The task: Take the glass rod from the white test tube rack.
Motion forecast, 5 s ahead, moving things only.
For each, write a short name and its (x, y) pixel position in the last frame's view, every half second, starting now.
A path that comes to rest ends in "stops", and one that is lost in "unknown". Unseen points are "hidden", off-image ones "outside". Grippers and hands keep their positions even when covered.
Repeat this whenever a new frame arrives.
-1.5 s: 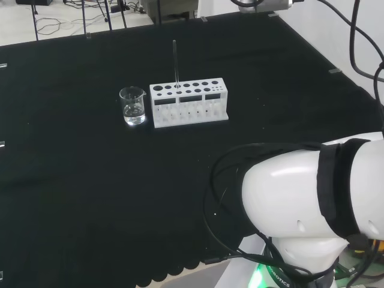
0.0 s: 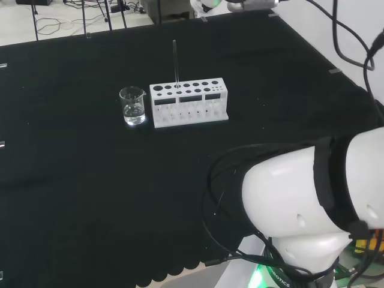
robot's hand: outside outside outside outside (143, 12) (143, 26) (143, 31) (154, 40) (146, 46) (158, 52) (156, 53)

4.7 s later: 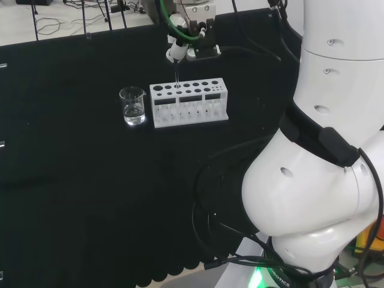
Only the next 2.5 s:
clear glass rod: (177, 76) (178, 76) (178, 76) (178, 65) (180, 50) (182, 38)
robot's hand: (158, 53) (154, 52) (158, 52) (157, 37) (159, 18) (159, 4)

